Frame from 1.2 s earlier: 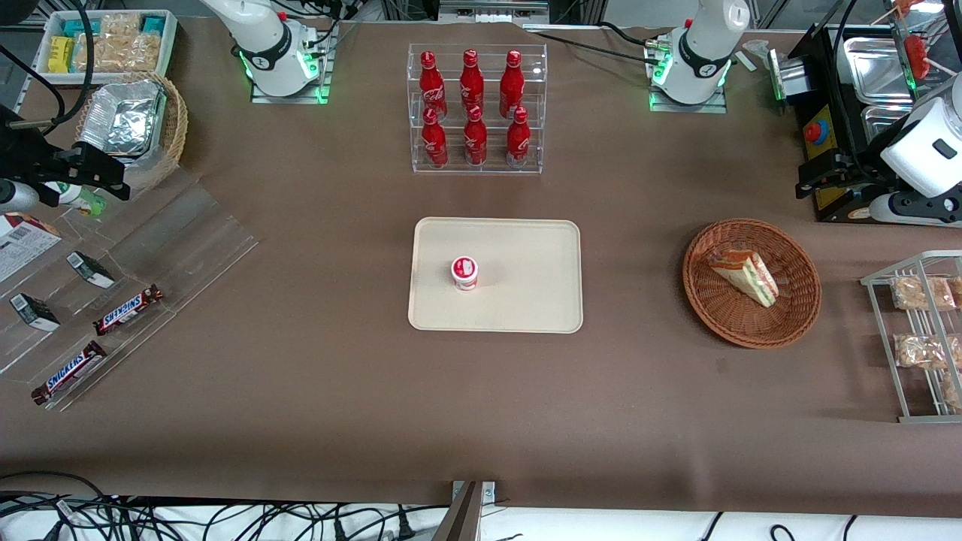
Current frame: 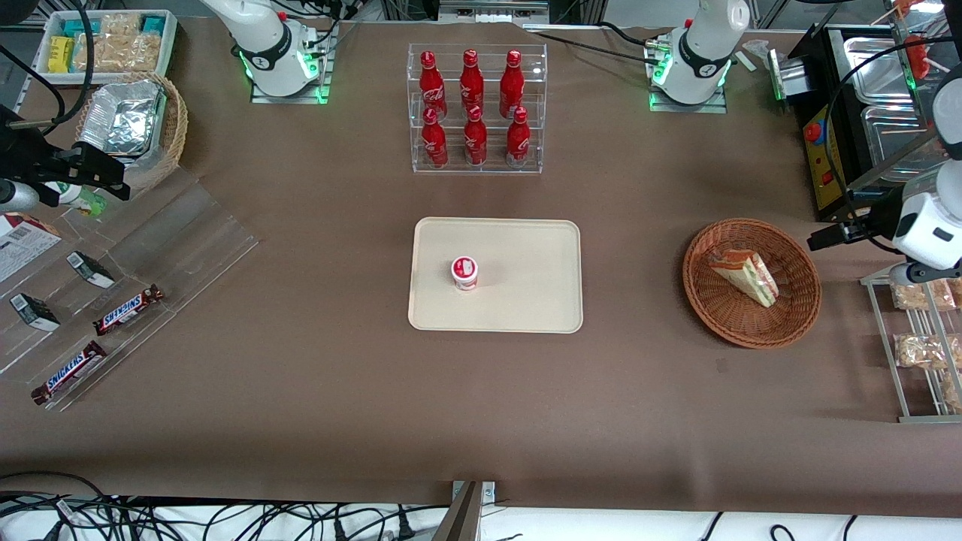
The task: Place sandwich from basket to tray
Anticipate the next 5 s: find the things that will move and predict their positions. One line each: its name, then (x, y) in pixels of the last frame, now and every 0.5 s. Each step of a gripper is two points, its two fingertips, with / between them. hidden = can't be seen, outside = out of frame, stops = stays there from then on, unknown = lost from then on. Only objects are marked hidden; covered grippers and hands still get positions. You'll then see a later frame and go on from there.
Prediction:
wrapped triangular sandwich: (747, 277) (747, 277) (747, 277) (747, 277) (747, 277) (746, 277) (750, 275) (747, 267) (737, 257) (717, 247) (637, 242)
gripper: (810, 245)/(859, 233) (777, 266)/(815, 244) (765, 277)/(795, 252) (747, 279)/(773, 254) (733, 284)/(757, 260) (732, 282)/(747, 268) (738, 276)/(747, 268) (758, 265)/(766, 258) (785, 248)/(793, 243) (707, 234)/(716, 232) (626, 219)/(635, 219)

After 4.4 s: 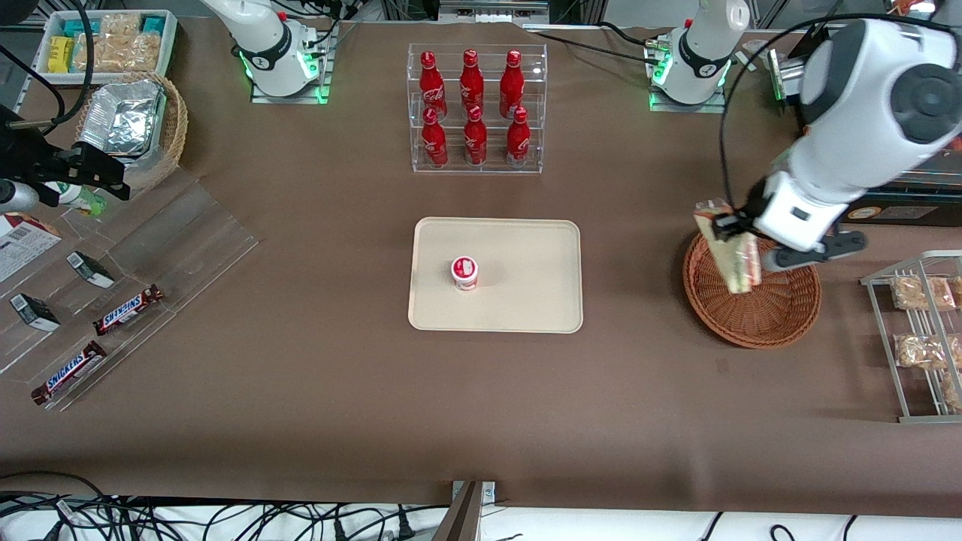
wrapped triangular sandwich: (729, 248) (648, 243) (595, 244) (573, 252) (551, 260) (538, 265) stops
gripper: (722, 238)/(731, 236) (636, 219)/(645, 219) (579, 213)/(588, 214) (548, 229)/(556, 230) (533, 247)/(540, 248) (534, 255)/(541, 256) (520, 255)/(546, 257) (516, 269)/(558, 268) (563, 276)/(609, 265) (618, 269)/(667, 250) (658, 257)/(711, 240)

